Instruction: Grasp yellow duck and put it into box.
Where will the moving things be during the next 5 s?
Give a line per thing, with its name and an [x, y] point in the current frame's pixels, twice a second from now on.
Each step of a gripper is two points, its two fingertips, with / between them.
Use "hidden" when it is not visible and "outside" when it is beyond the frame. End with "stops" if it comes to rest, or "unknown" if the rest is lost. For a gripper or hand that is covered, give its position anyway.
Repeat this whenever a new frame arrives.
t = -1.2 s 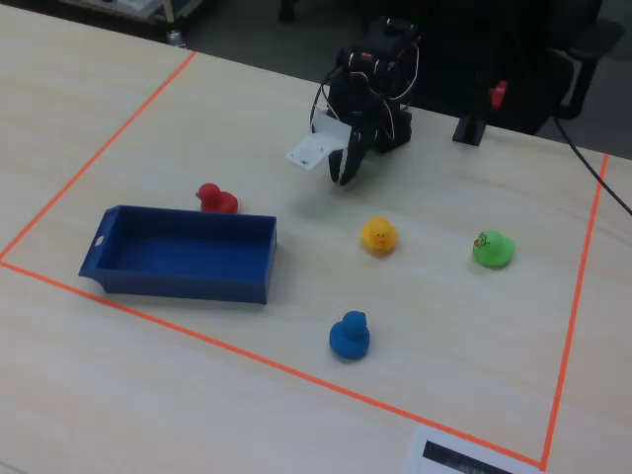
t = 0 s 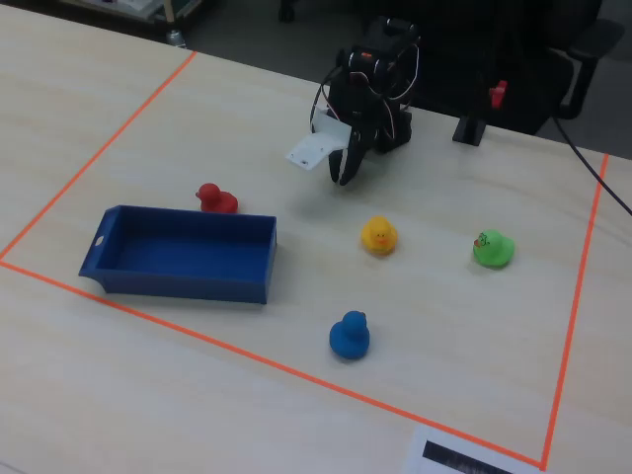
yellow rubber duck: [379, 236] [379, 236] [379, 236] [379, 236] [379, 236] [379, 236] [379, 236] [373, 233] [326, 218] [240, 218] [228, 253]
gripper: [338, 185]/[339, 186] [338, 185]/[338, 185] [334, 179]/[335, 180] [360, 178]/[401, 195] [372, 212]/[421, 232] [357, 216]/[402, 237] [362, 221]/[407, 241] [368, 234]/[392, 245] [309, 207]/[313, 209] [241, 221]/[243, 224] [243, 228]/[256, 247]

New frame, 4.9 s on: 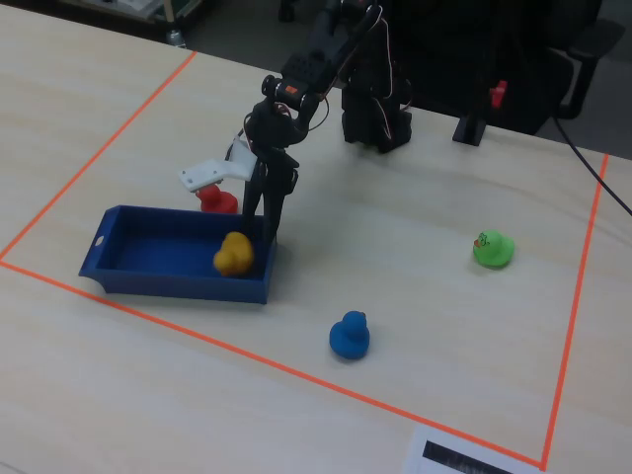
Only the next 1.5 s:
yellow rubber duck: [234, 255] [204, 245] stops
gripper: [246, 230]/[261, 249] [328, 191]/[328, 191] [344, 194]/[344, 194] [350, 188]/[350, 188]

